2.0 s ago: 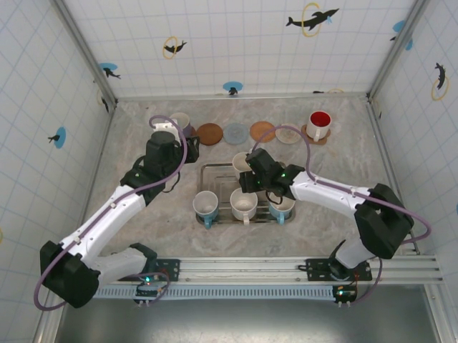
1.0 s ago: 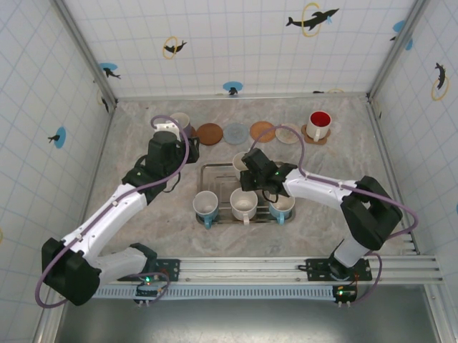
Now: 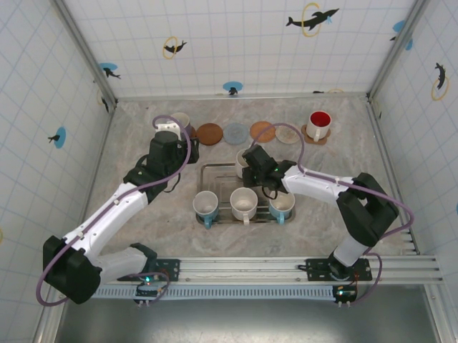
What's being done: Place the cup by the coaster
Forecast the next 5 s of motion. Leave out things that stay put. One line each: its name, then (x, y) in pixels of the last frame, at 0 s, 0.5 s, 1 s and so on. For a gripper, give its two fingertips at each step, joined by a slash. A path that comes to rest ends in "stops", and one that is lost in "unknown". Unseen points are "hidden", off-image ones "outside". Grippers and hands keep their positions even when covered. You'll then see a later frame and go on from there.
cream mug: (247, 165) (248, 164) (261, 149) (282, 127) (288, 123) stops
robot's right gripper: (247, 176)/(250, 175) (249, 175)/(253, 175) (260, 163)/(263, 163) (283, 133)/(287, 133) (288, 131)/(291, 131) stops

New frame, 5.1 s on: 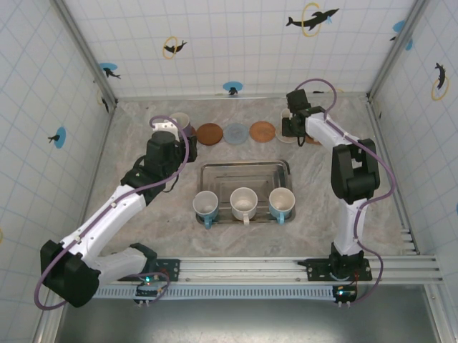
robot's left gripper: (182, 139)/(195, 137) (182, 139)/(195, 137) (182, 138)/(195, 137) (181, 139)/(194, 138) (184, 142)/(197, 140) (198, 138)/(212, 139) (212, 173)/(226, 178) (203, 209)/(217, 214) (195, 223)/(209, 227) (197, 226)/(211, 228) (200, 225)/(212, 226)
robot's right gripper: (289, 130)/(295, 130) (288, 130)/(298, 130) (286, 129)/(300, 129) (289, 118)/(305, 119) (286, 112)/(303, 114) (275, 124)/(292, 127) (275, 122)/(292, 126) (282, 123)/(300, 128) stops

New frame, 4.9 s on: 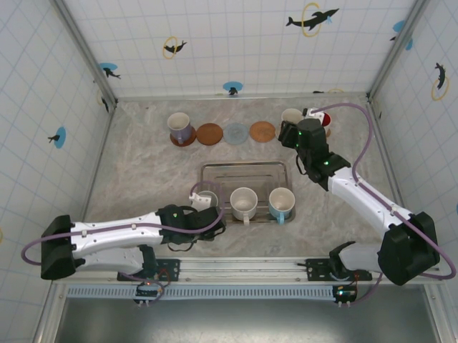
blue mug: (206, 207) (206, 207) (206, 207) (206, 206) (204, 197) (201, 189) (200, 177) (203, 154) (205, 133) (205, 123) (204, 122)
robot's left gripper: (199, 225)/(212, 226) (201, 223)/(211, 224) (203, 221)/(212, 222) (205, 223)/(210, 223) (205, 223)/(208, 223) (205, 215)/(209, 215) (197, 194)/(200, 193) (202, 170)/(205, 170) (205, 144)/(209, 144) (206, 138)/(209, 138) (204, 136)/(206, 136)
robot's right gripper: (284, 123)/(301, 127) (284, 123)/(301, 128) (284, 123)/(301, 128) (284, 123)/(301, 128) (284, 123)/(301, 128) (283, 123)/(300, 128) (281, 124)/(298, 129) (280, 125)/(297, 130) (282, 126)/(299, 131) (280, 129)/(295, 133) (276, 128)/(291, 132)

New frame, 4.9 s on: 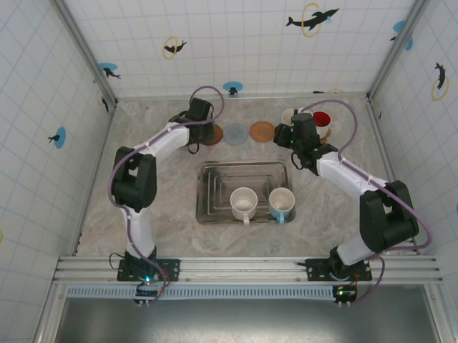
robot's left gripper: (204, 136)/(207, 135) (205, 138)/(208, 138) (206, 137)/(209, 137) (206, 137)/(208, 137) (206, 137)/(208, 137) (204, 136)/(210, 136) (201, 135)/(212, 134) (193, 129)/(206, 128) (183, 130)/(197, 129) (186, 141)/(200, 140) (185, 142)/(198, 141)
robot's right gripper: (277, 129)/(292, 133) (275, 126)/(290, 130) (274, 127)/(289, 131) (274, 127)/(289, 131) (274, 127)/(289, 131) (274, 127)/(289, 132) (274, 128)/(289, 132) (273, 128)/(288, 132) (281, 128)/(298, 131) (277, 164)/(296, 162) (285, 194)/(303, 193)

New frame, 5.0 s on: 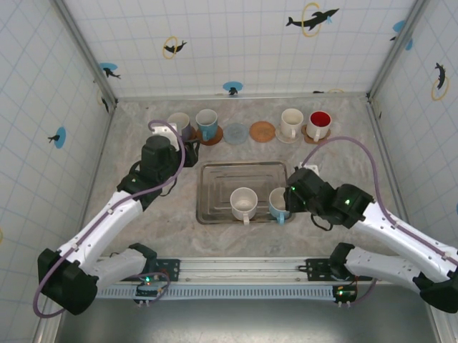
light blue mug: (281, 204) (281, 204) (281, 204) (281, 204) (281, 204) (281, 204) (282, 202) (282, 192) (278, 176) (270, 157) (264, 131)
robot's right gripper: (285, 195)/(303, 194) (285, 209)/(303, 209) (278, 214)/(295, 214) (273, 216)/(289, 216) (272, 217)/(285, 217) (278, 216)/(282, 216) (283, 217)/(287, 217) (281, 208)/(285, 207) (278, 191)/(281, 190) (271, 171)/(274, 170) (266, 143)/(269, 143)

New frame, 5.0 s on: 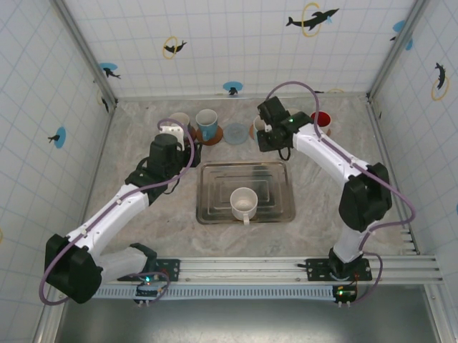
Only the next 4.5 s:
light blue mug: (264, 131) (263, 122) stops
robot's right gripper: (266, 143)/(270, 143) (265, 130)/(268, 129) (263, 127)/(266, 127) (266, 131)/(269, 131) (264, 131)/(267, 131) (264, 129)/(267, 129) (264, 130)/(267, 130) (264, 130)/(268, 130) (262, 130)/(270, 129) (264, 124)/(274, 123)

